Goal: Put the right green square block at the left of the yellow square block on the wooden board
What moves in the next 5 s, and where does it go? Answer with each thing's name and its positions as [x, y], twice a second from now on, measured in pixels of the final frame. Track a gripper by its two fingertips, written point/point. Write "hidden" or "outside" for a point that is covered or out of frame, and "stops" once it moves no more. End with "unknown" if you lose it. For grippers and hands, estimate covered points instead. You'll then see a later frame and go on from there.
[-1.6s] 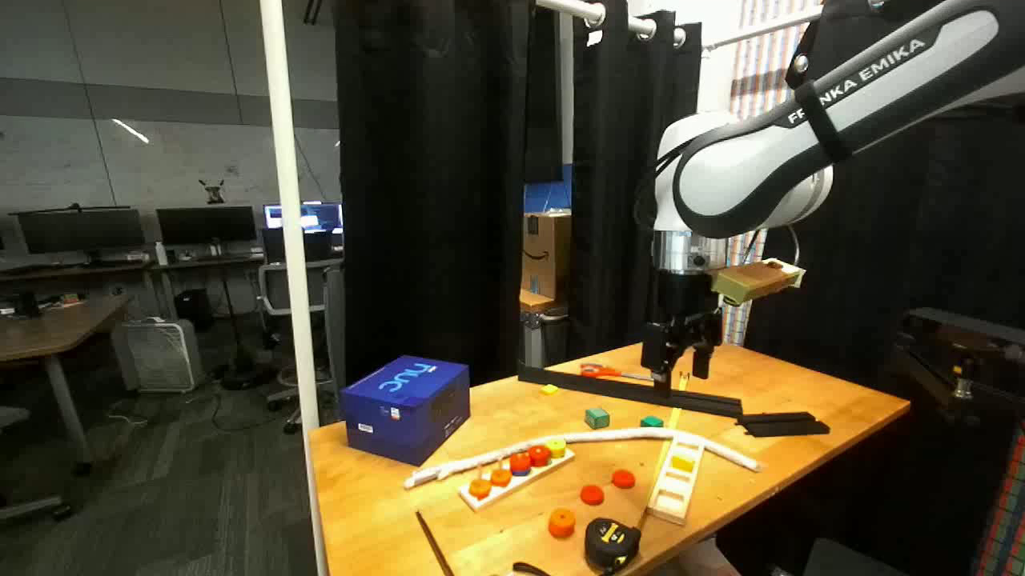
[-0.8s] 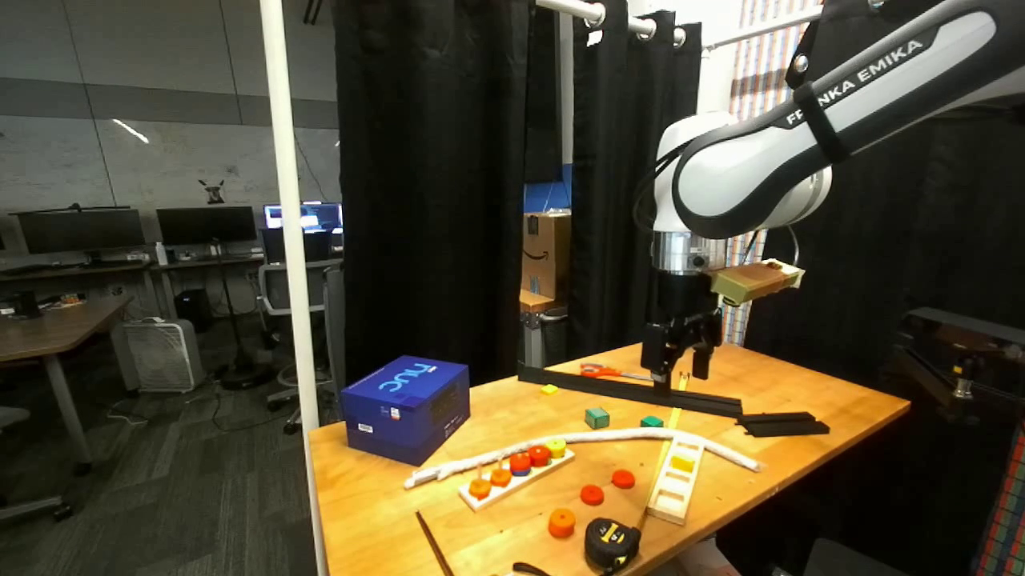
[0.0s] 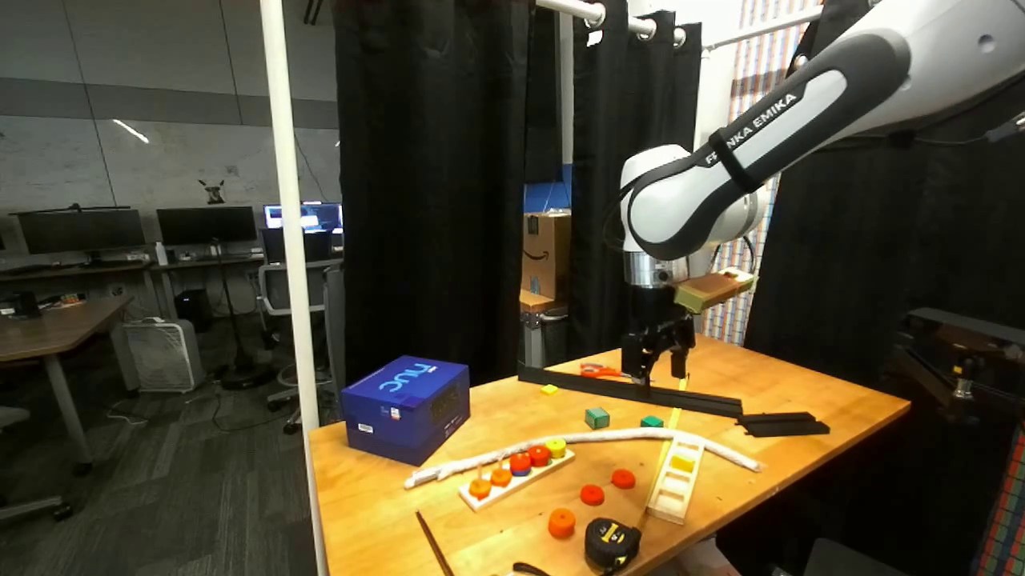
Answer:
gripper: [678, 376]/[646, 396] [681, 377]/[654, 393] [684, 383]/[660, 397] [680, 393]/[657, 407] [674, 402]/[651, 413] [660, 409]/[638, 420] [661, 409]/[639, 419] [665, 410]/[643, 419] [667, 413]/[644, 423] [665, 419]/[646, 427] [662, 421]/[653, 425]

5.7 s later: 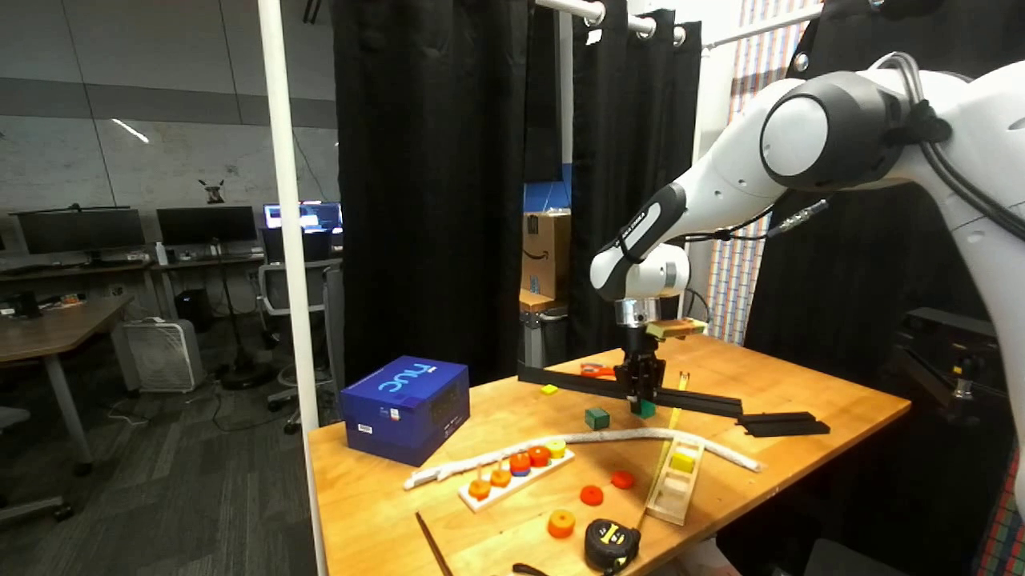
green square block: [642, 408] [643, 405] [647, 407] [669, 431] [686, 443] [686, 452] [679, 459] [676, 463] stops
gripper: [651, 410]/[640, 413] [638, 396]/[626, 399] [653, 407]/[641, 411] [676, 433]/[665, 437] [692, 442]/[683, 446] [693, 453]/[686, 458] [681, 459]/[677, 465] [676, 463]/[673, 470] stops

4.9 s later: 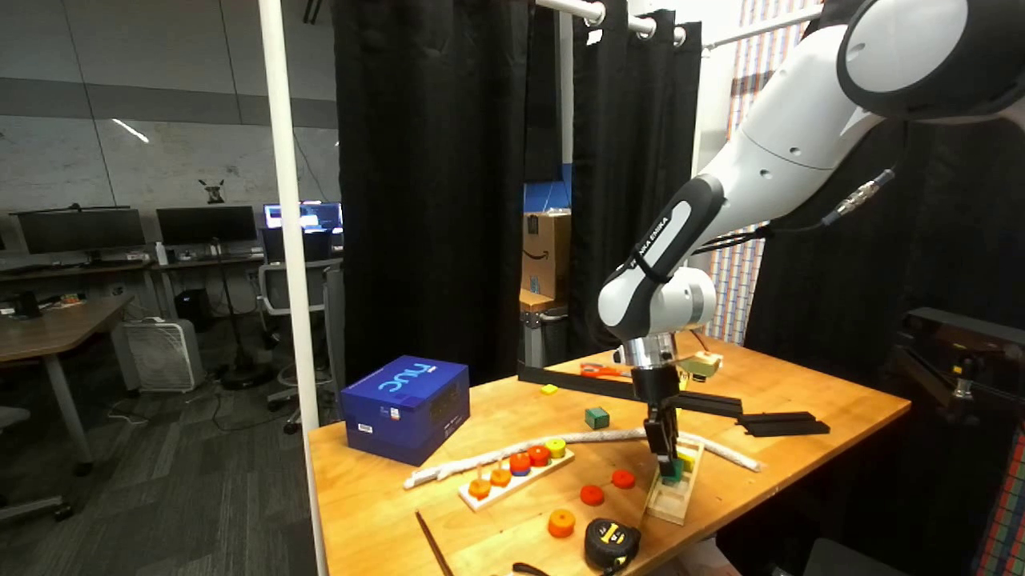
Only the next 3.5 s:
gripper: [674, 467]/[670, 475] [679, 464]/[671, 479] [676, 458]/[667, 475] [648, 416]/[634, 436] [640, 336]/[609, 353] [661, 273]/[613, 283] [718, 277]/[667, 290] [740, 300]/[703, 317]

